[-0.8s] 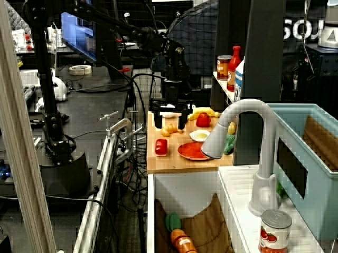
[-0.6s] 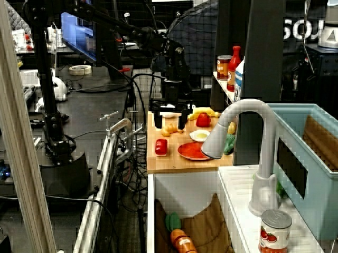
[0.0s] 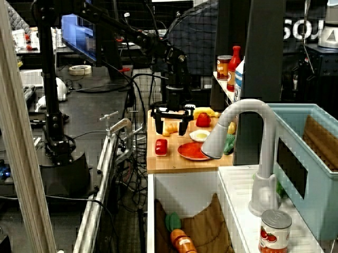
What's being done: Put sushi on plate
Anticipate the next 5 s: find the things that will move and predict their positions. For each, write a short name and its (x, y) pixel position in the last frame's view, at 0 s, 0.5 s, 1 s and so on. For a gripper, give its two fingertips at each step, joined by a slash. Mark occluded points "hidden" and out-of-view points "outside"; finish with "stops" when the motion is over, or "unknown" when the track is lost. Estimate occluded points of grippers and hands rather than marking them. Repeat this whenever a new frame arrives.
red sushi piece: (161, 148) (161, 148) (161, 148) (161, 148) (161, 148) (161, 148) (162, 147) (164, 147) (167, 147) (171, 141) (175, 136)
black robot gripper: (160, 133)/(182, 135) (153, 135)/(174, 138) (143, 138)/(164, 141) (136, 140)/(158, 142) (145, 137)/(166, 140) (150, 140)/(171, 143) (153, 144)/(174, 145) (155, 147)/(175, 148) (158, 150)/(176, 151) (162, 144)/(180, 145) (166, 138)/(184, 140)

